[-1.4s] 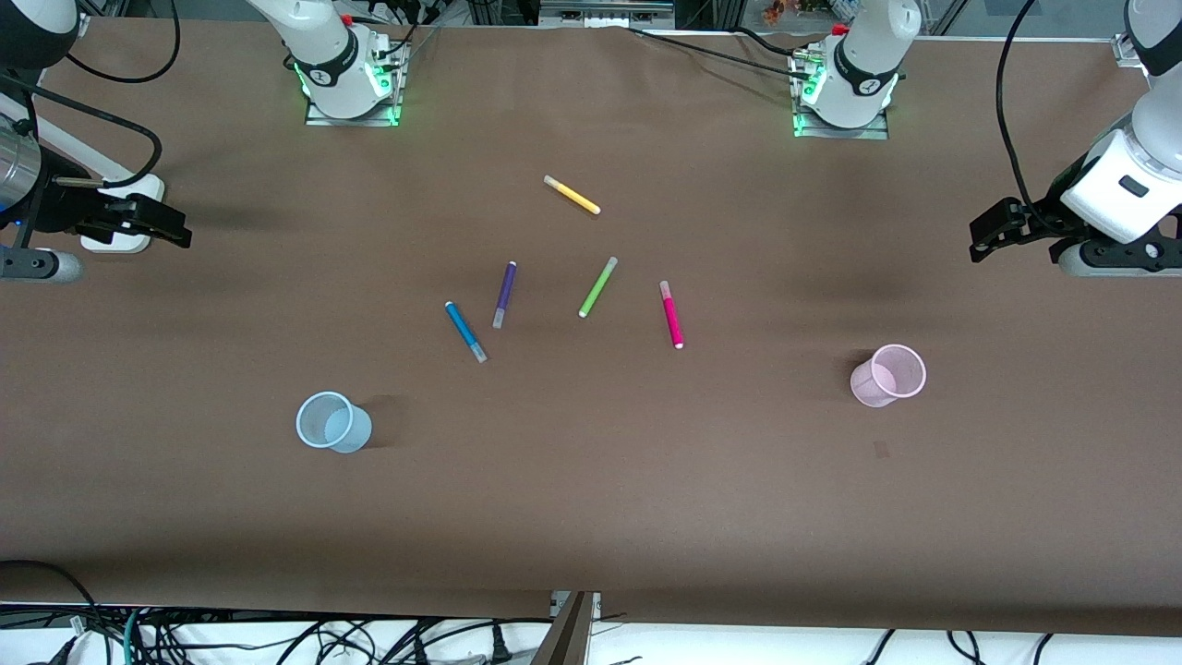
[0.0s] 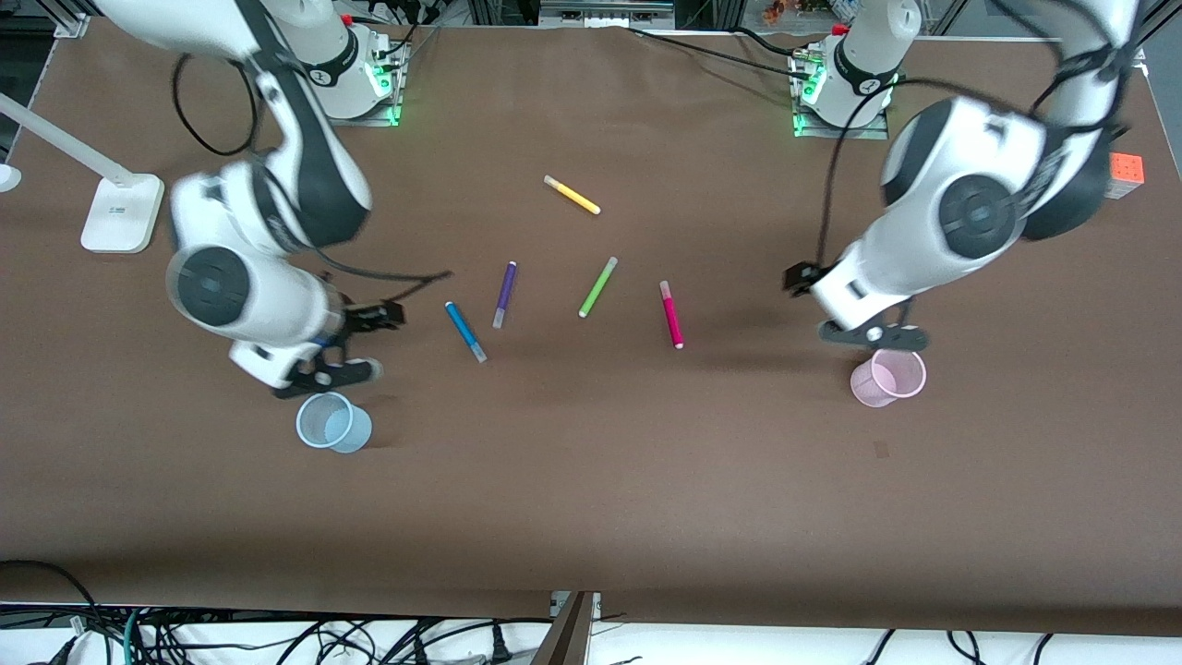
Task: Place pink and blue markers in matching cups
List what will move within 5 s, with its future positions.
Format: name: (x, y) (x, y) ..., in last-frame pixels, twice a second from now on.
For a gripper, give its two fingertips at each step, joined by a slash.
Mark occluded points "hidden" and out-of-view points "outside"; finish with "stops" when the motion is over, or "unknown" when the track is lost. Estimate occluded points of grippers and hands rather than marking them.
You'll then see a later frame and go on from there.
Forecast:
blue marker: (465, 331) hidden hidden hidden hidden hidden (332, 419) stops
pink marker: (670, 314) (670, 314) (670, 314) (674, 315) (681, 317) (745, 329) (842, 347) hidden hidden hidden hidden
robot's left gripper: (795, 291)/(855, 297) (676, 311)/(726, 310) (655, 293)/(701, 296) (654, 295)/(684, 298) (672, 299)/(681, 300) (734, 300)/(744, 303) (860, 301)/(870, 307) (968, 323)/(975, 332) (952, 335)/(962, 351) (921, 325)/(957, 371) (909, 303)/(970, 335)
robot's right gripper: (334, 337)/(391, 325) (426, 371)/(474, 355) (451, 370)/(494, 353) (458, 364)/(489, 353) (469, 360)/(477, 357) (449, 390)/(458, 385) (370, 415)/(376, 405) (334, 429)/(338, 419) (348, 432)/(350, 422) (317, 449)/(337, 406) (278, 397)/(327, 370)

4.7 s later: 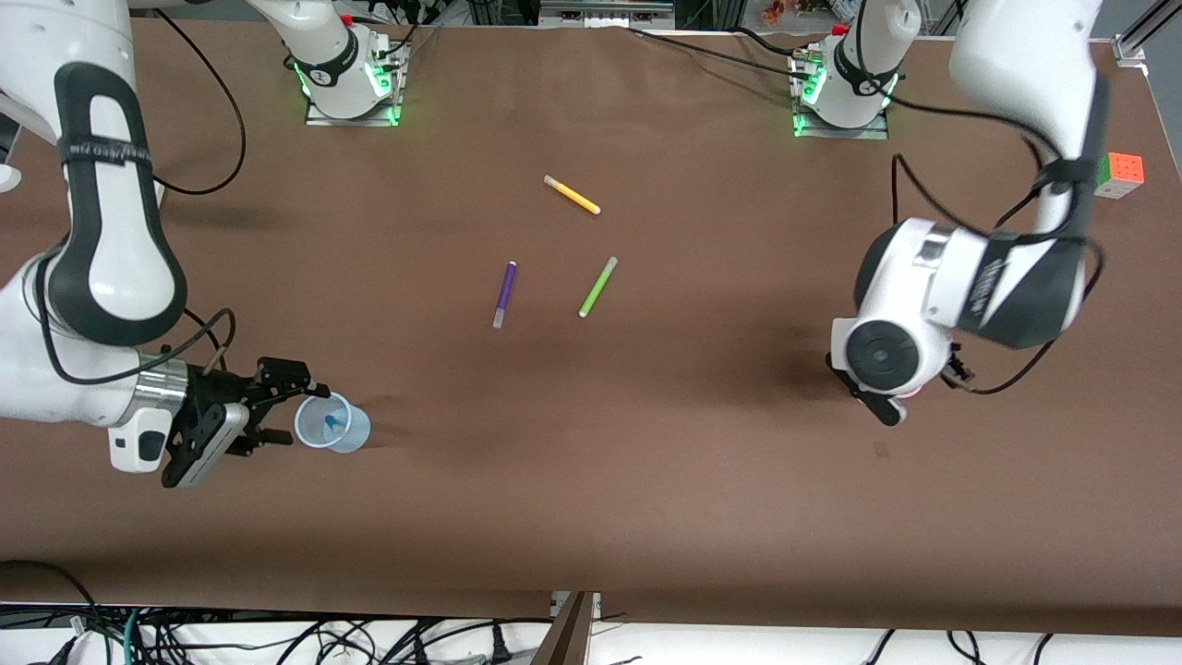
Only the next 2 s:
robot's left gripper: (906, 317)/(954, 359) (946, 299)/(1013, 323) (1001, 293)/(1079, 303) (986, 267)/(1060, 274) (980, 266)/(1053, 273)
robot's right gripper: (291, 434)/(327, 393) (269, 360)/(325, 347) (193, 302)/(259, 294) (142, 223)/(214, 217) (135, 225)/(206, 221)

